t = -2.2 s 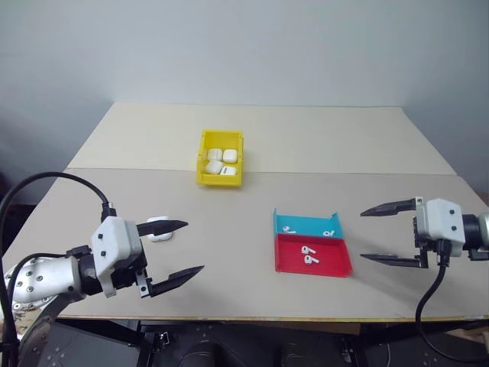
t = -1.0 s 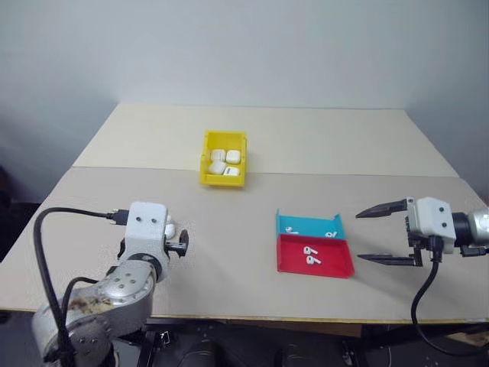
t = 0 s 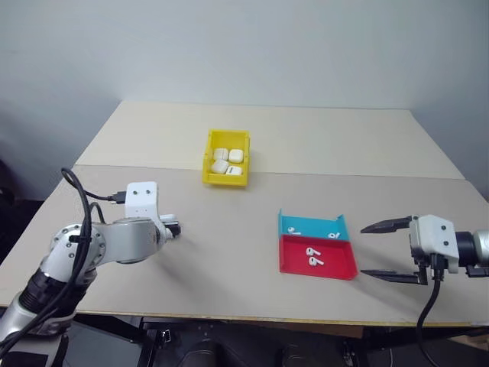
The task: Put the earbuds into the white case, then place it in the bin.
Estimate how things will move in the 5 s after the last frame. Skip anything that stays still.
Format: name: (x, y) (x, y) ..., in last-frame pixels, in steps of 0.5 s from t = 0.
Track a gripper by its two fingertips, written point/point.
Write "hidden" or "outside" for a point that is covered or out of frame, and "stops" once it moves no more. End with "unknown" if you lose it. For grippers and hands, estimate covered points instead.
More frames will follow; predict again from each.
white earbud case: (165, 226) (165, 226) (165, 226) hidden hidden (210, 193) (233, 215) (226, 238) (227, 240) stops
left gripper: (142, 228)/(179, 229) (146, 227)/(181, 228) (151, 227)/(184, 227) (152, 226)/(181, 226) (158, 211)/(183, 215) (199, 185)/(223, 203) (224, 203)/(249, 229) (219, 224)/(242, 254) (220, 225)/(244, 256) stops
right gripper: (360, 232)/(360, 271) (362, 230)/(362, 269) (363, 231)/(360, 270) (363, 232)/(360, 270) (365, 227)/(362, 266) (350, 226)/(357, 267) (326, 238)/(337, 276) (315, 245)/(320, 272) (311, 249)/(315, 268) (309, 251)/(312, 267) (308, 252)/(310, 267)

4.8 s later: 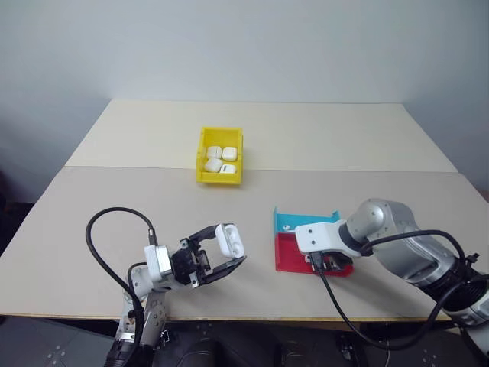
white earbud case: (230, 241) (231, 240) (231, 240) (232, 241) (236, 237) (245, 229) (255, 220) (262, 215) stops
white earbud: (312, 259) (312, 259) (311, 259) (311, 259) (312, 243) (313, 204) (314, 164) (292, 169) (275, 197) (268, 201) (268, 202)
left gripper: (223, 226)/(246, 257) (225, 226)/(248, 255) (225, 226)/(248, 256) (226, 226)/(248, 256) (230, 222)/(252, 254) (240, 213)/(262, 247) (250, 204)/(271, 241) (258, 199)/(278, 239) stops
right gripper: (308, 252)/(310, 267) (307, 252)/(309, 267) (307, 254)/(308, 265) (307, 255)/(308, 264) (308, 240)/(307, 248) (311, 198)/(306, 210) (313, 157)/(305, 171) (289, 160)/(283, 178) (272, 187)/(267, 204) (266, 192)/(261, 209) (265, 193)/(261, 209)

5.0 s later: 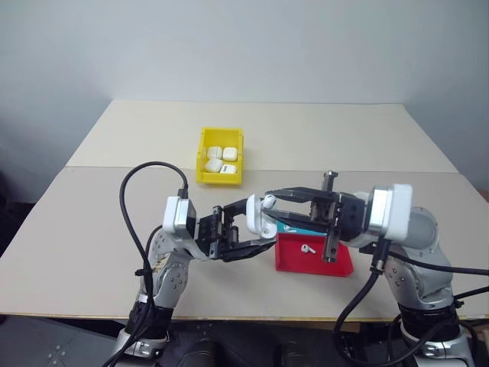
white earbud case: (261, 216) (264, 222) (248, 228) (227, 235) (208, 242) (209, 240) (210, 236) stops
white earbud: (268, 202) (269, 206) (251, 215) (229, 225) (209, 233) (210, 231) (210, 228) stops
left gripper: (257, 200)/(276, 242) (260, 204)/(279, 246) (243, 212)/(262, 250) (220, 221)/(240, 254) (201, 228)/(222, 258) (201, 227)/(224, 255) (201, 224)/(225, 250) stops
right gripper: (265, 193)/(261, 209) (265, 196)/(262, 213) (274, 195)/(272, 216) (283, 200)/(284, 216) (287, 206)/(290, 219) (281, 214)/(286, 227) (280, 220)/(285, 232) (279, 221)/(284, 232) (278, 221)/(283, 232) stops

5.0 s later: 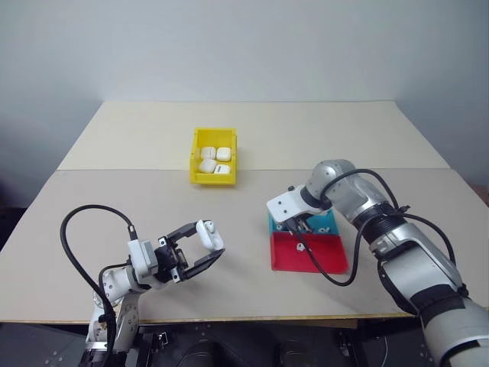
white earbud case: (209, 236) (214, 226) (263, 193) (274, 193) (280, 194) (279, 195) (276, 191) (272, 168) (267, 145) (251, 125) hidden
white earbud: (210, 227) (214, 216) (265, 183) (278, 183) (285, 184) (283, 187) (281, 187) hidden hidden hidden hidden
white earbud: (281, 228) (294, 200) (337, 141) (310, 174) (290, 197) (287, 202) (283, 203) hidden hidden hidden hidden
left gripper: (201, 222)/(225, 249) (205, 213)/(229, 239) (255, 180)/(281, 212) (268, 179)/(291, 215) (274, 179)/(296, 218) (273, 181)/(294, 219) (270, 177)/(292, 213) (265, 155)/(286, 185) (260, 132)/(281, 157) (238, 118)/(260, 137) (215, 134)/(245, 152)
right gripper: (277, 223)/(280, 230) (293, 196)/(294, 205) (336, 134)/(326, 151) (310, 167)/(301, 183) (292, 190)/(284, 207) (293, 194)/(285, 216) (303, 191)/(294, 214) (304, 177)/(298, 193) (304, 164)/(302, 171) (309, 168)/(307, 170) (306, 181)/(305, 183)

